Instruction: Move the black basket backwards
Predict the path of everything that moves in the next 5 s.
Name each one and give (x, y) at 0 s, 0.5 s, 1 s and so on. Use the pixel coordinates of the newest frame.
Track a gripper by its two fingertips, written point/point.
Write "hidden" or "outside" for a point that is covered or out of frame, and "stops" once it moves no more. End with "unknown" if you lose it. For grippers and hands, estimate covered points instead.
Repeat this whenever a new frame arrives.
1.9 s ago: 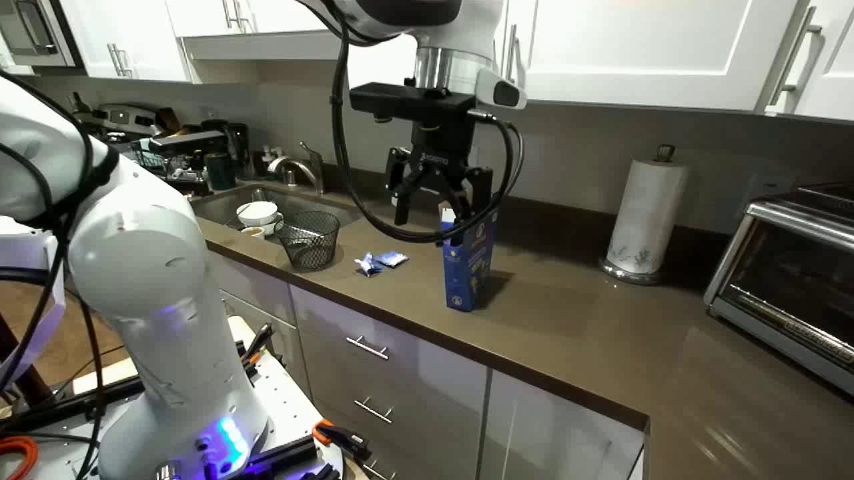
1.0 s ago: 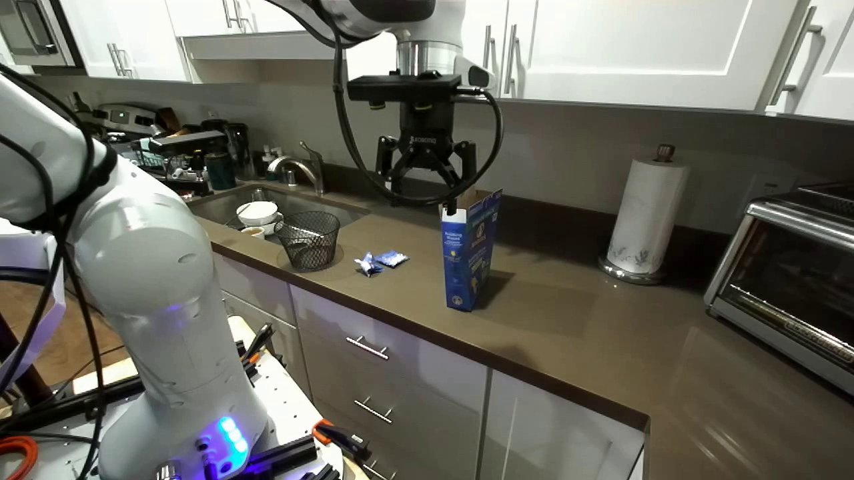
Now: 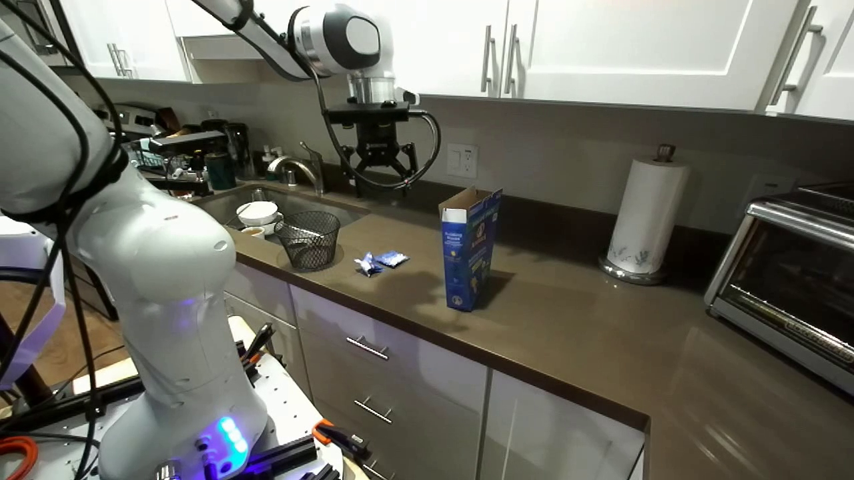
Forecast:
black wire mesh basket: (308, 240) (308, 240) (308, 240) (308, 240) (308, 240) (308, 240) (309, 240) (311, 236) (324, 229) (348, 218) (376, 205)
gripper: (404, 196)/(363, 198) (390, 193)/(351, 191) (388, 195)/(349, 193) (361, 212)/(324, 212) (348, 220)/(314, 218) (345, 230)/(318, 226) (343, 236)/(331, 233) (344, 229)/(343, 228) (348, 221)/(347, 221) (373, 202)/(372, 202) (398, 193)/(397, 192)

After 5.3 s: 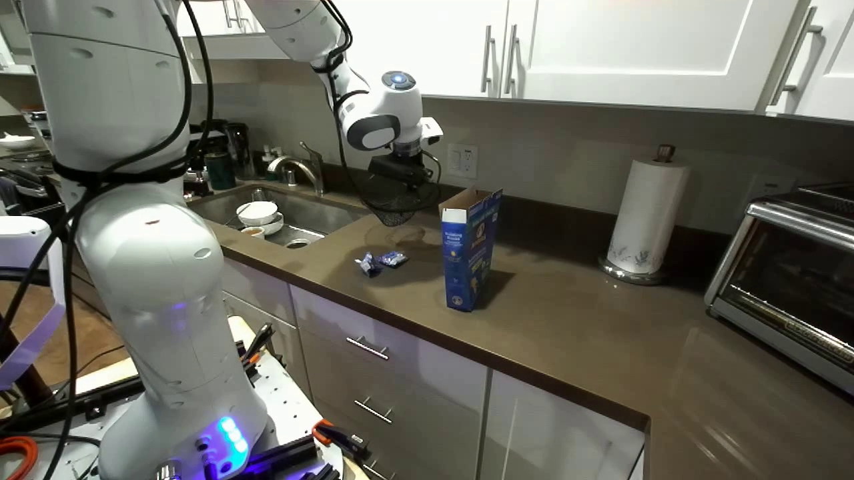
black wire mesh basket: (391, 199) (411, 202) (431, 225) (433, 234) stops
gripper: (412, 190)/(411, 190) (428, 193)/(426, 192) (439, 200)/(430, 197) (444, 204)/(422, 197) (435, 211)/(406, 207) (413, 215)/(381, 215) (402, 229)/(369, 226) (419, 247)/(387, 246) (435, 236)/(404, 240) (439, 225)/(410, 231) (417, 226)/(387, 232)

